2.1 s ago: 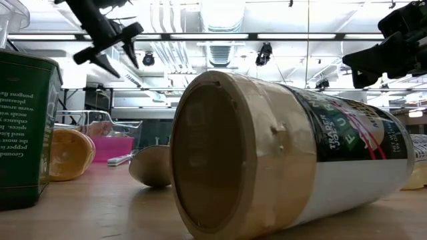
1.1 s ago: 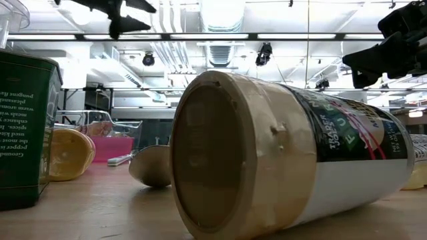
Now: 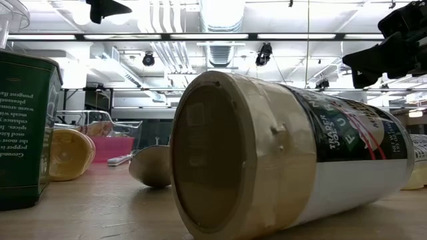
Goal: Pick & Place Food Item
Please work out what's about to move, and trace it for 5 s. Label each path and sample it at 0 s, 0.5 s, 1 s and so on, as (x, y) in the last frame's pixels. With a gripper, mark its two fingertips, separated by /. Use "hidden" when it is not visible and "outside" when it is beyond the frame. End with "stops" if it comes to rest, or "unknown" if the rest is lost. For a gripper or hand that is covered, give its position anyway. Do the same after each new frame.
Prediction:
yellow snack packet: (408, 162) (408, 162) (408, 162) (408, 162) (408, 161) (408, 161) (408, 160) (395, 150) (361, 128) (327, 106) (288, 84)
robot's left gripper: (134, 12)/outside (182, 18)/(177, 0) (234, 18)/outside (289, 41)/(283, 19) (308, 99)/(307, 85) (321, 133)/(324, 125) (328, 161)/(333, 155) (323, 167)/(326, 164) (326, 164)/(326, 164) (321, 99)/(321, 98) (280, 60)/(280, 59)

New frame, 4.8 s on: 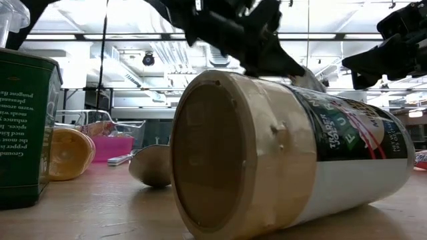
yellow snack packet: (307, 93) (260, 72) (200, 65) (140, 81) (115, 98) (105, 110) (106, 116) stops
robot's left gripper: (297, 70)/(297, 70) (252, 49)/(252, 48) (194, 43)/(194, 43) (139, 57)/(139, 57) (110, 74)/(111, 74) (110, 95)/(110, 95) (108, 96)/(114, 97) (102, 96)/(122, 98) (104, 94)/(125, 95) (128, 74)/(145, 66) (172, 30)/(172, 12)

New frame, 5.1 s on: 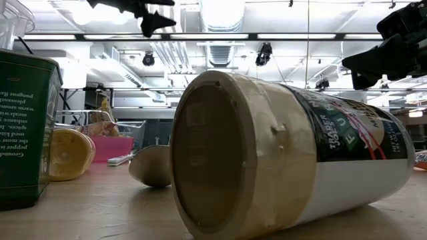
robot's left gripper: (176, 22)/(173, 3) (181, 13)/outside stops
robot's right gripper: (343, 64)/(343, 64) (343, 64)/(343, 64) (343, 64)/(343, 64) (343, 64)/(342, 64) (336, 66)/(336, 66) (335, 65)/(335, 65) outside outside (341, 18)/(341, 18) (320, 32)/(320, 32) (339, 50)/(339, 50)

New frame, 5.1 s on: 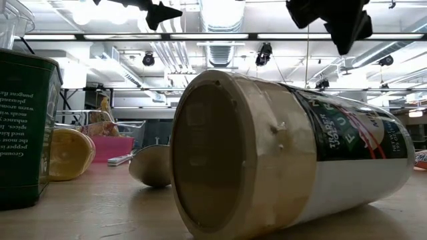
orange and silver snack packet: (423, 160) (423, 160) (423, 160) (423, 160) (423, 160) (422, 159) (421, 158) (420, 156) (415, 143) (348, 98) (274, 72)
robot's right gripper: (346, 53)/(346, 53) (380, 76)/(380, 76) (399, 83)/(401, 84) (412, 127)/(420, 124) (424, 148)/outside outside outside outside outside (344, 82)/(344, 82) (270, 44)/(270, 45)

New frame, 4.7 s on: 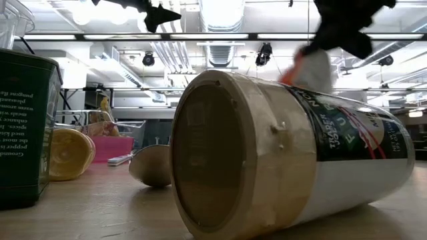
orange and silver snack packet: (307, 77) (253, 69) hidden hidden (169, 132) (167, 132) (159, 141) (155, 147) stops
flat grey utility knife: (121, 159) (121, 159) (121, 159) (121, 159) (121, 159) (121, 159) (127, 160) (131, 160) stops
robot's left gripper: (180, 17)/outside (180, 17)/outside (180, 17)/outside (180, 17)/outside (179, 18)/outside (179, 18)/outside (179, 18)/outside (179, 18)/outside (179, 18)/outside (179, 18)/outside (179, 30)/(176, 11)
robot's right gripper: (304, 55)/(304, 56) (252, 49)/(252, 50) (216, 70)/(216, 70) (191, 95)/(191, 96) (177, 114)/(178, 114) (173, 109)/(182, 116) (169, 103)/(183, 115) (180, 74)/(193, 87) (225, 42)/(233, 59) (278, 28)/(277, 41) (311, 43)/(306, 55)

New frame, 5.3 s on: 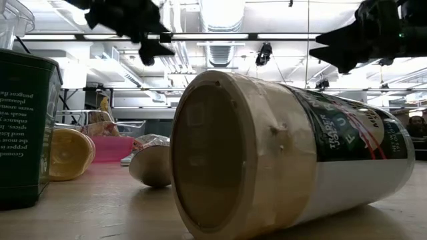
robot's left gripper: (173, 55)/(171, 37) (134, 125)/(130, 108) (146, 103)/(137, 82) (161, 72)/(151, 52) (169, 37)/(160, 14) (169, 41)/(165, 15) (172, 56)/(175, 33) (189, 80)/(196, 61) (190, 91)/(193, 87) (190, 112)/(194, 111) (184, 136)/(188, 139)

